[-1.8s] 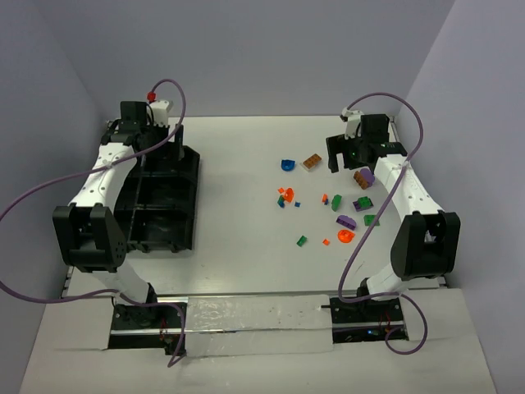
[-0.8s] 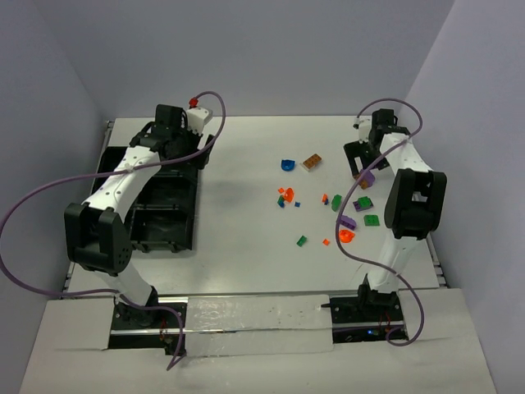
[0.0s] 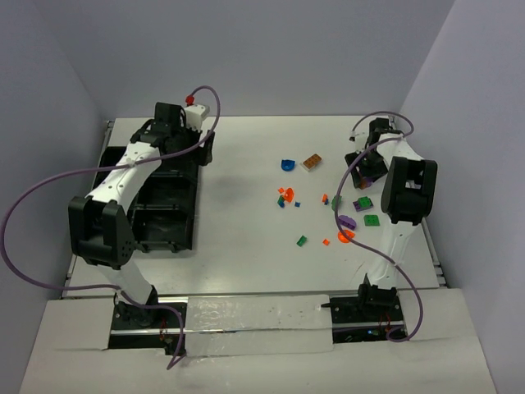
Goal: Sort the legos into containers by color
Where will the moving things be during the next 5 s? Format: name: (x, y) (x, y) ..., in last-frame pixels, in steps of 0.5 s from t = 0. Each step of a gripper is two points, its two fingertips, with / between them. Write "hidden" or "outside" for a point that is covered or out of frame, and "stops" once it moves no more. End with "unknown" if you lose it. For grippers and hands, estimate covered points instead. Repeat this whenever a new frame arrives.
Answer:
brown lego plate: (362, 181) (325, 153) (286, 139) (251, 145) (249, 146) (247, 147) hidden (247, 163) (246, 165) (245, 171) (231, 169)
rounded purple lego brick: (367, 178) hidden hidden hidden hidden hidden hidden (253, 157) (252, 159) (253, 166) (258, 169)
robot's left gripper: (190, 151)/(211, 159) (190, 149)/(209, 152) (204, 138)/(219, 135) (225, 140)/(238, 137) (238, 143)/(248, 142) (244, 143)/(251, 143) (248, 144)/(251, 144) (245, 153)/(249, 155) (243, 159)/(243, 164) (245, 165)/(245, 172) (245, 166)/(244, 172)
robot's right gripper: (355, 187)/(372, 182) (351, 178)/(364, 175) (283, 145)/(296, 136) (253, 154)/(266, 143) (250, 155)/(263, 144) (248, 154)/(260, 143) (249, 152)/(262, 142) (255, 166)/(272, 146) (266, 178)/(271, 159) (256, 178)/(257, 161) (251, 173)/(252, 165)

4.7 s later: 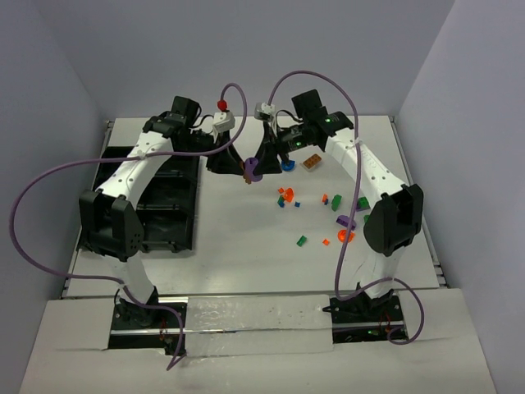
brown lego plate: (245, 173) (221, 167) (196, 160) (159, 151) (123, 149) (128, 163) (130, 165) (133, 167) hidden hidden hidden
rounded purple lego brick: (253, 169) (261, 168) (269, 167) (273, 165) (272, 159) (270, 156) (244, 150) (219, 144) (216, 144) (211, 145) (154, 167)
robot's left gripper: (245, 166)/(244, 172) (243, 165)/(243, 171) (228, 173)/(228, 178) (132, 140)/(139, 142) (112, 148)/(120, 148) (111, 149)/(128, 149) (153, 132)/(165, 137) (199, 139)/(202, 143) (212, 143)/(212, 149) (212, 145)/(212, 148) (152, 151)/(156, 152)
robot's right gripper: (253, 174)/(253, 162) (250, 171)/(250, 164) (260, 169)/(261, 162) (271, 165)/(275, 158) (270, 159)/(275, 153) (269, 157)/(274, 151) (249, 147)/(253, 142) (219, 144)/(220, 139) (216, 145)/(216, 141) (214, 143)/(214, 139) (226, 139)/(235, 130)

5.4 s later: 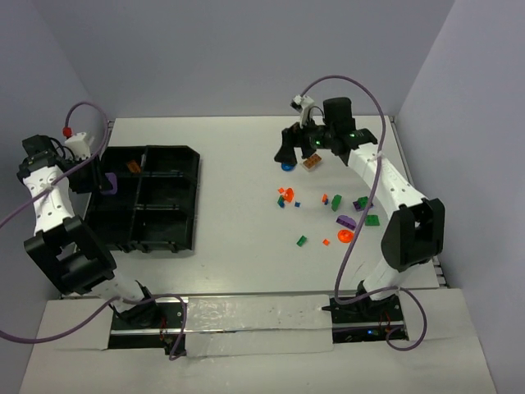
rounded purple lego brick: (109, 184) (111, 192) (112, 197) (112, 197) (112, 197) (112, 197) (112, 197) hidden hidden hidden hidden
narrow purple lego brick: (346, 222) (346, 222) (346, 222) (346, 222) (346, 222) (347, 222) (331, 183) (275, 133) (252, 127) (248, 126) (247, 127)
robot's left gripper: (103, 187)/(111, 186) (106, 195)/(115, 193) (107, 198)/(118, 196) (103, 171)/(119, 170) (136, 146)/(152, 150) (143, 149)/(158, 152) (156, 152)/(169, 152) (203, 141)/(215, 143) (232, 129)/(244, 130) (237, 127)/(248, 128) (234, 131)/(245, 132)
robot's right gripper: (275, 158)/(291, 145) (310, 190)/(328, 178) (324, 202)/(342, 189) (338, 210)/(350, 200) (342, 220)/(350, 212) (343, 224)/(348, 217) (326, 181)/(330, 179) (276, 129)/(282, 131) (249, 123)/(254, 126) (243, 120)/(248, 123) (243, 126)/(249, 129)

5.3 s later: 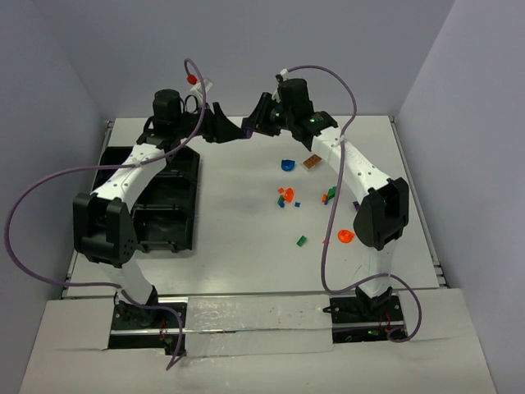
narrow purple lego brick: (247, 128) hidden (193, 133) (157, 157) (124, 185) (128, 193) (134, 197) stops
robot's left gripper: (237, 132)/(246, 133) (242, 132)/(252, 134) (238, 133)/(242, 134) (126, 167)/(132, 167) (118, 196)/(125, 195) (113, 199)/(126, 197) (108, 193)/(124, 191) (98, 176)/(117, 175) (96, 175)/(115, 173) (97, 173)/(116, 171) (102, 158)/(123, 158)
robot's right gripper: (243, 125)/(249, 128) (237, 123)/(243, 125) (230, 118)/(251, 126) (271, 115)/(293, 116) (282, 136)/(304, 133) (299, 139)/(323, 137) (313, 158)/(336, 160) (308, 145)/(328, 155) (307, 156)/(324, 164) (312, 158)/(321, 162) (315, 160)/(322, 164)

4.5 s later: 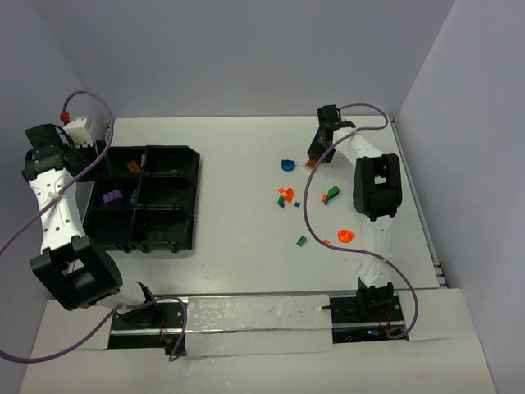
brown lego plate: (313, 162) (317, 164) (267, 142) (244, 134) (239, 134) (237, 136) (237, 138) (237, 140) (239, 142) stops
white lego brick: (309, 167) (313, 169) (262, 148) (238, 140) (232, 140) (231, 142) (230, 143) (230, 144) hidden hidden (236, 149)
robot's left gripper: (98, 172)/(117, 171) (103, 156)/(124, 156) (179, 140)/(191, 148) (218, 142)/(228, 156) (225, 139)/(234, 156) (229, 136)/(238, 154) (235, 140)/(239, 149) (235, 141)/(239, 151) (238, 143)/(242, 152) stops
robot's right gripper: (312, 158)/(321, 162) (313, 160)/(321, 163) (268, 128)/(272, 131) (240, 129)/(241, 131) (237, 128)/(237, 130) (235, 132)/(236, 134) (234, 134)/(235, 136) (233, 133)/(235, 137) (234, 137)/(238, 141) stops

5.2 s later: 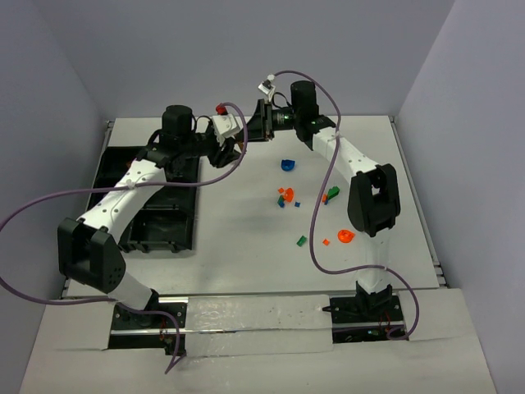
brown lego plate: (241, 142) (246, 145) (255, 142) (245, 132) (235, 124) (231, 126) (199, 122) (118, 138) (120, 157) (116, 168) (116, 168)
white lego brick: (236, 149) (228, 184) (244, 186) stops
robot's left gripper: (237, 143)/(243, 155) (234, 146)/(240, 159) (224, 142)/(235, 152) (228, 130)/(240, 136) (232, 133)/(240, 137) (233, 134)/(239, 136) (201, 130)/(203, 130) (122, 148)/(124, 148) (121, 157)/(127, 156) (121, 148)/(134, 148) (231, 150)/(242, 156)
robot's right gripper: (235, 138)/(238, 140) (240, 140)/(242, 142) (251, 136)/(256, 139) (234, 129)/(240, 132) (232, 120)/(238, 122) (229, 126)/(235, 127) (225, 122)/(243, 123) (255, 118)/(273, 118) (260, 126)/(280, 125) (265, 131)/(285, 130) (294, 138)/(315, 140)

